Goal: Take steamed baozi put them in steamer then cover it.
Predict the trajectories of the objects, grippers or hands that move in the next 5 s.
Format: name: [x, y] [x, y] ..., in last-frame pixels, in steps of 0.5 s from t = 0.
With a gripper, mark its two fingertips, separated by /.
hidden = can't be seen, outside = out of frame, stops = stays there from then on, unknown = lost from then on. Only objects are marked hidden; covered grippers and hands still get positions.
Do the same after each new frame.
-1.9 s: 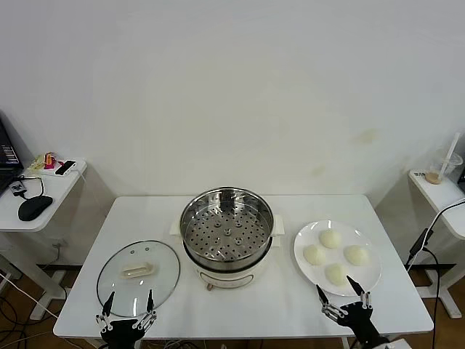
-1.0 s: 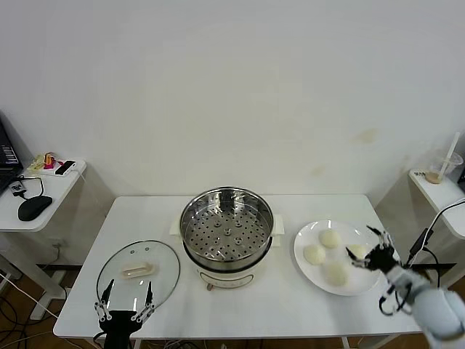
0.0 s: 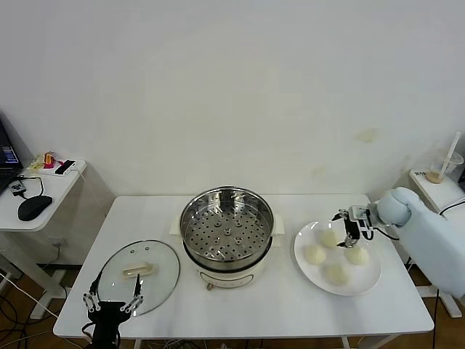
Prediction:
white baozi: [330, 238] [330, 238] [331, 229] [332, 219] [306, 185] [249, 181] [229, 193] [219, 207] stops
robot's left gripper: [101, 273]/[137, 275] [97, 271]/[134, 273] [98, 270]/[135, 271] [101, 266]/[138, 268] [100, 267]/[136, 269] [95, 269]/[131, 271] [92, 270]/[129, 271] [94, 268]/[131, 269] [95, 266]/[132, 267] [101, 259]/[137, 261] [103, 256]/[139, 259]
robot's right gripper: [333, 225]/[338, 248] [332, 228]/[337, 247] [333, 229]/[337, 244] [331, 203]/[335, 219] [288, 165]/[292, 183] [231, 177]/[241, 193] [214, 195]/[227, 207] [215, 201]/[231, 211] [220, 187]/[239, 204] [277, 178]/[288, 203] [321, 214]/[329, 240]

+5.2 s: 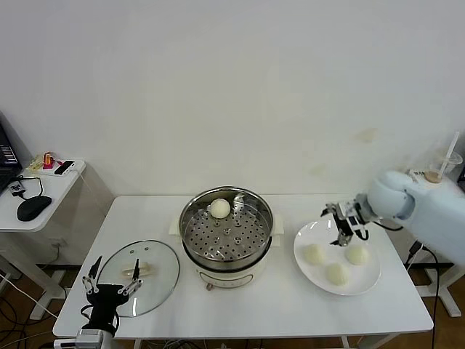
white baozi: [315, 254] [315, 254] [315, 254] [315, 251] [318, 231] [288, 194] [228, 202] [206, 224] [202, 226] stops
robot's left gripper: [101, 258]/[136, 260] [97, 260]/[133, 262] [95, 261]/[131, 262] [95, 261]/[131, 263] [97, 258]/[133, 260] [95, 256]/[131, 257] [89, 255]/[126, 256] [89, 254]/[125, 255] [90, 254]/[127, 255] [93, 253]/[129, 254] [98, 255]/[134, 257]
robot's right gripper: [326, 227]/[333, 253] [319, 241]/[325, 266] [311, 242]/[316, 264] [315, 245]/[319, 261] [320, 213]/[324, 231] [269, 180]/[272, 200] [218, 205]/[221, 224] [200, 219]/[202, 237] [202, 211]/[204, 236] [246, 193]/[255, 218] [318, 215]/[328, 242]

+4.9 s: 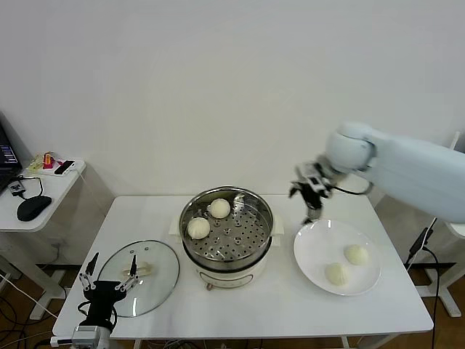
white baozi: [337, 274] [337, 274] [337, 274] [337, 274] [340, 259] [336, 237] [306, 198] [269, 218] [233, 238] [225, 246] [225, 246]
robot's left gripper: [98, 254]/[134, 256] [95, 258]/[131, 260] [92, 260]/[129, 262] [91, 261]/[128, 263] [91, 261]/[127, 262] [93, 259]/[129, 261] [88, 258]/[125, 259] [77, 256]/[115, 256] [71, 253]/[111, 253] [70, 252]/[110, 252] [73, 248]/[112, 249]
robot's right gripper: [306, 208]/[317, 234] [339, 243]/[350, 271] [340, 259]/[350, 286] [336, 264]/[342, 285] [339, 261]/[345, 279] [335, 221]/[340, 239] [285, 180]/[291, 198] [229, 206]/[241, 222] [219, 236]/[235, 247] [215, 236]/[240, 251] [237, 202]/[258, 224]

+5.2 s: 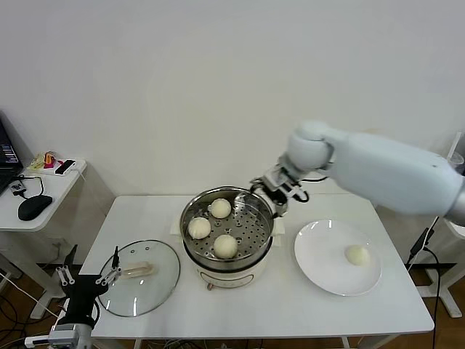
white baozi: [357, 254] [357, 254] [357, 254] [357, 254] [357, 251] [356, 240] [321, 207] [266, 193] [252, 210] [242, 224] [242, 224]
robot's left gripper: [77, 246]/[116, 247] [86, 246]/[124, 249] [86, 250]/[124, 253] [82, 251]/[121, 254] [82, 252]/[120, 254] [83, 250]/[121, 253] [85, 247]/[124, 250] [81, 245]/[119, 248] [77, 245]/[116, 246] stops
robot's right gripper: [264, 195]/[280, 219] [335, 212]/[344, 237] [363, 235]/[369, 261] [359, 242]/[363, 266] [354, 244]/[356, 263] [357, 230]/[359, 248] [316, 188]/[318, 207] [251, 188]/[252, 208] [239, 210]/[239, 229] [242, 215]/[242, 234] [246, 202]/[245, 227]

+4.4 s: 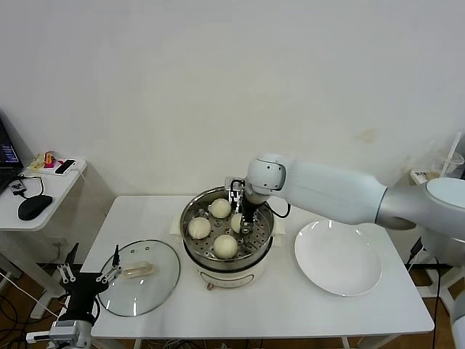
glass lid with cream handle: [138, 278] [138, 278] [138, 278] [138, 278] [138, 278] [138, 278] [138, 278] [138, 278] [138, 278] [135, 276] [128, 270]
robot's left gripper: [78, 245]/[116, 246] [77, 244]/[116, 245] [81, 246]/[119, 247] [91, 252]/[127, 254] [84, 259]/[116, 270] [108, 264]/[121, 281] [126, 257]/[133, 275] [128, 250]/[133, 268] [131, 244]/[136, 260] [132, 251]/[134, 257] [125, 245]/[126, 247]
robot's right gripper: [242, 215]/[242, 234] [244, 205]/[244, 230] [250, 184]/[244, 210] [263, 163]/[243, 185] [354, 205]/[325, 210] [400, 250]/[367, 249] [413, 272]/[378, 268] [412, 280]/[377, 277] [408, 284]/[373, 282] [403, 283]/[369, 281] [396, 280]/[363, 279]

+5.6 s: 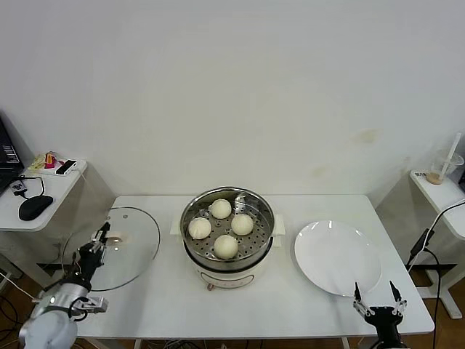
glass lid with cream handle: [111, 249] [122, 231] [150, 219] [180, 216] [208, 219] [227, 222] stops
robot's left gripper: [108, 223]/[109, 225] [114, 202]/[115, 203] [148, 191]/[149, 193] [181, 185]/[182, 187] [213, 184]/[213, 187] [225, 193]/[225, 195] [226, 193]/[227, 195] [225, 195]/[225, 197] [226, 193]/[226, 195] [230, 192]/[231, 200] [224, 194]/[229, 215]
robot's right gripper: [390, 282]/[357, 282] [388, 285]/[356, 286] [379, 287]/[347, 288] [367, 283]/[337, 285] [358, 282]/[330, 285] [355, 284]/[327, 288] [354, 283]/[326, 286] [355, 273]/[325, 276] [355, 267]/[325, 270] stops

